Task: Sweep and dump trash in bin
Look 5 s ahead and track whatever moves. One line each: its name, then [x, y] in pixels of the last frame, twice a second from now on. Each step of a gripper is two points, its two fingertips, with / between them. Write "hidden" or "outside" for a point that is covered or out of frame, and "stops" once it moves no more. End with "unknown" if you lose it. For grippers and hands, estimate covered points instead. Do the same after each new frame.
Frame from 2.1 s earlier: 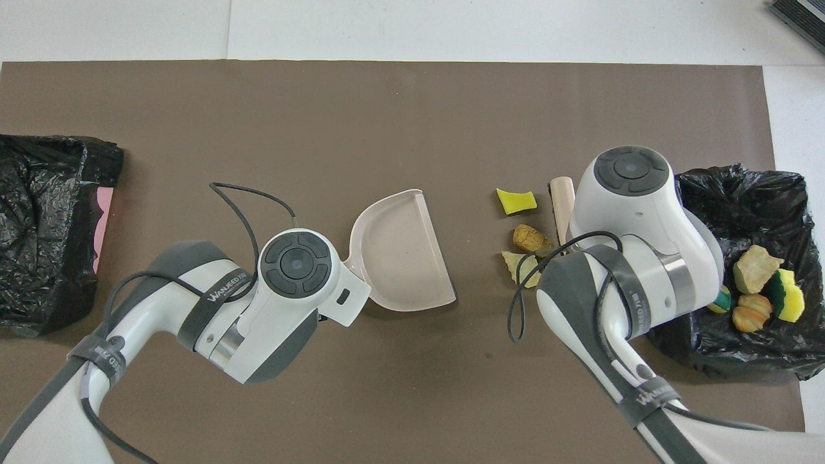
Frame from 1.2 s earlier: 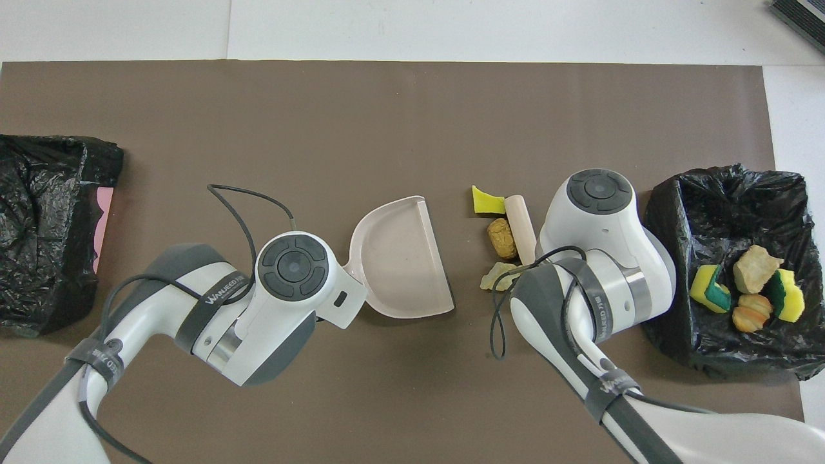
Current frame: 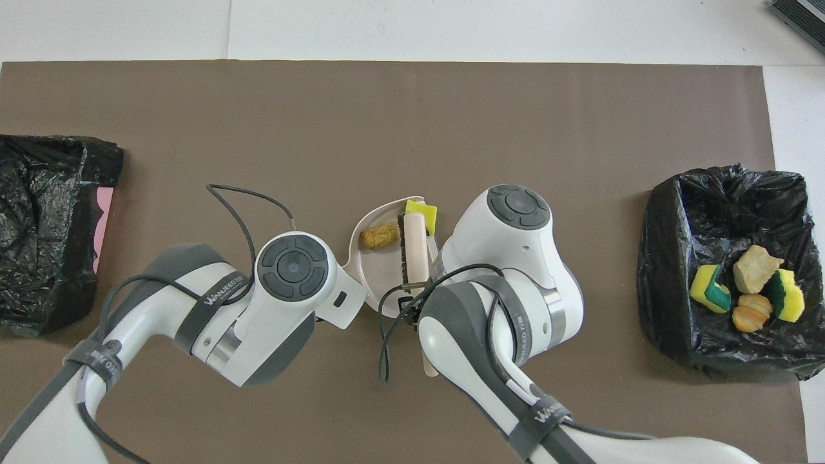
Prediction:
beige dustpan: [389, 259] [389, 260] [385, 267] [382, 275] [380, 277] [379, 278] [358, 275] [297, 258] [225, 242] [103, 210] [10, 213]
beige hand brush: [420, 291] [489, 298] [502, 337] [472, 358] [419, 358] [433, 349] [476, 333] [483, 331] [455, 341] [398, 366] [369, 384]
yellow sponge piece: [421, 215] [418, 217] [419, 226] [420, 234] [419, 236] [418, 237] [400, 233] [345, 214] [273, 196] [133, 160] [1, 164]
brown nugget: [380, 236] [380, 236] [382, 241] [382, 247] [380, 250] [379, 250] [361, 245] [302, 227] [229, 212] [115, 182] hidden
pale yellow-green chunk: hidden [464, 309] [467, 305] [446, 305] [391, 304] [387, 302] [368, 300] [306, 284] [236, 273] [121, 246] [1, 255]
robot's left gripper: [311, 289]/[308, 273] [311, 289]/[308, 273] [303, 284]/[303, 267] [302, 287]/[302, 270] [301, 290]/[301, 273] [299, 288]/[299, 272] [281, 280]/[282, 264] [197, 262]/[199, 244] [51, 254]/[48, 234] outside outside
robot's right gripper: [434, 323]/[421, 324] [500, 329]/[486, 328] [513, 385]/[499, 382] [486, 394]/[473, 391] [418, 396]/[404, 395] [440, 381]/[426, 380] [506, 363]/[490, 364] [507, 364]/[491, 367] [437, 393]/[421, 394] [381, 416]/[368, 416] [385, 412]/[355, 413]

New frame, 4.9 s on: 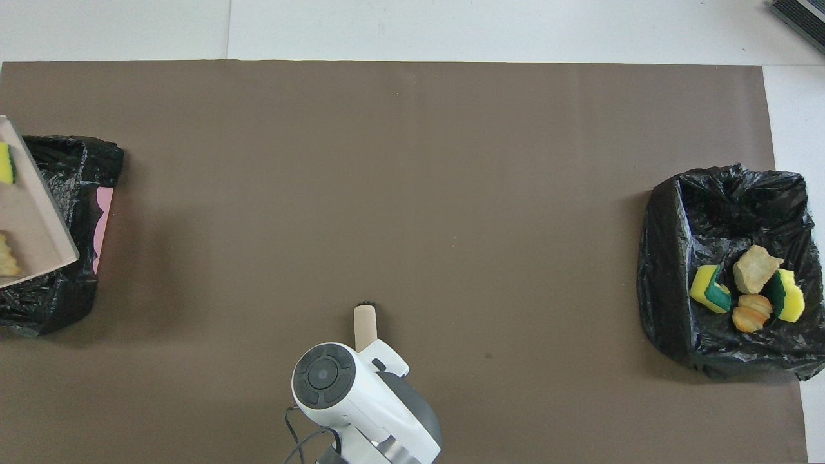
beige dustpan: [10, 213] hidden hidden hidden [15, 184] [104, 154] [223, 146] [298, 150] [336, 155] [373, 161] [385, 162]
yellow sponge piece: [1, 164] hidden [4, 218] hidden hidden [0, 224] hidden hidden hidden [0, 224] [0, 224]
pale yellow-green chunk: [1, 255] hidden [3, 269] [2, 271] [1, 273] [1, 273] hidden hidden hidden [1, 273] [1, 273]
robot's left gripper: outside outside outside outside outside [16, 220]/[1, 204] [173, 220]/[156, 210] [315, 234]/[299, 229] [379, 227]/[363, 226] [389, 225]/[372, 224] [396, 215]/[354, 214]
robot's right gripper: [382, 415]/[361, 416] [391, 403]/[339, 405] [443, 352]/[383, 357] [541, 289]/[479, 302] [654, 239]/[587, 247] [742, 206]/[673, 217] [790, 207]/[720, 204] stops

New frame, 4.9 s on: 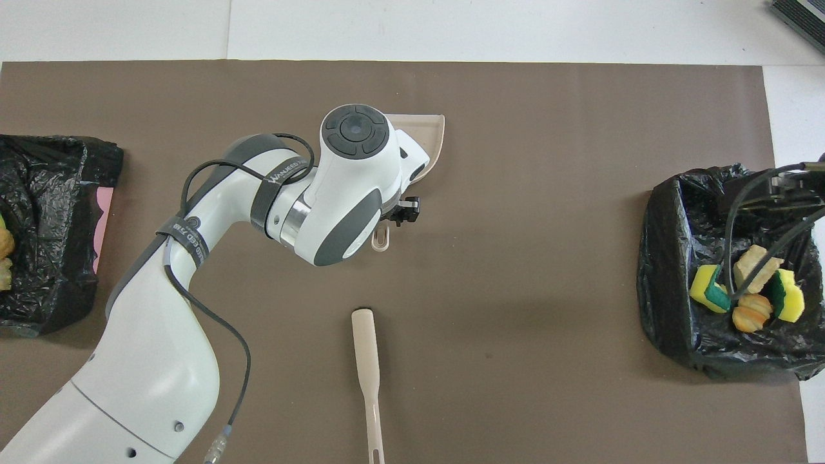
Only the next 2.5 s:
robot's left gripper: [396, 220]/[362, 219] [348, 197]/[295, 195] [220, 191]/[154, 183] [104, 222]/[24, 211] [83, 226]/[1, 215] [74, 233]/outside

